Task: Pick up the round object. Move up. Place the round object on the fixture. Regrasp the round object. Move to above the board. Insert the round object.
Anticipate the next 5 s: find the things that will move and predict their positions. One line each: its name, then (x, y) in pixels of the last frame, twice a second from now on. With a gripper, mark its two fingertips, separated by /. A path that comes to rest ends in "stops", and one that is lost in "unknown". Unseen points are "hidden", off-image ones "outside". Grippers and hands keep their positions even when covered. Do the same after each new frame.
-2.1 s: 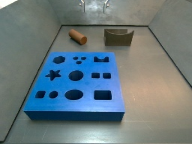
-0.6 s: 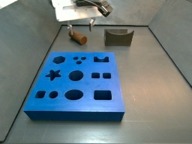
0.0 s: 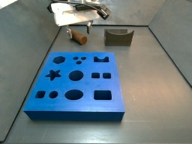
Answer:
brown cylinder: (78, 37) (77, 37) (75, 38) (75, 38) (75, 36) (75, 29) (74, 22) hidden hidden hidden hidden
gripper: (88, 34)/(73, 38) (83, 36)/(67, 40) (79, 37)/(72, 39) (78, 38)/(71, 39) (78, 36)/(71, 38) (78, 30)/(71, 31) (77, 20)/(69, 21) (76, 8)/(67, 9) outside outside outside

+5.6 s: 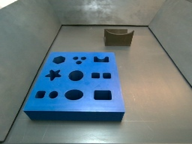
brown cylinder: hidden (108, 0) (111, 1) (116, 1) (119, 9) (119, 22) (119, 29) stops
gripper: outside outside/(101, 0) (116, 2)/(107, 1) (122, 2)/(113, 2) (123, 11)/(115, 11) (122, 26)/(114, 26) (122, 33)/(115, 33) (128, 30)/(111, 29) (130, 18)/(112, 17) (134, 7)/(114, 6) (138, 1)/outside

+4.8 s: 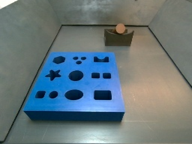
gripper: outside (138, 2)/outside (137, 2)/outside (136, 2)/outside (136, 2)/outside (135, 1)/outside outside outside outside outside (129, 11)/(110, 11)

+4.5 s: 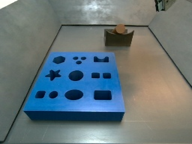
brown cylinder: (119, 30) (119, 30) (119, 30) (119, 30) hidden (115, 26) (113, 14) (110, 5) (108, 0) hidden hidden
gripper: outside (129, 11)/(110, 11) (127, 24)/(109, 24) (126, 32)/(109, 32) (123, 34)/(113, 34) (119, 29)/(112, 29) (117, 17)/(109, 16) (116, 3)/(107, 2) outside outside outside

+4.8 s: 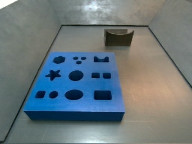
brown cylinder: hidden hidden (96, 15) (95, 19) (89, 28) (81, 42) (79, 52) (78, 57) (77, 61) (76, 66) (75, 70)
gripper: outside (107, 4)/(94, 3) (104, 19)/(90, 17) (104, 21)/(89, 19) (104, 21)/(89, 20) (88, 47)/(72, 45) (85, 56)/(70, 53) (87, 58)/(73, 55) (83, 67)/(70, 63) (83, 70)/(70, 67) (81, 74)/(68, 71)

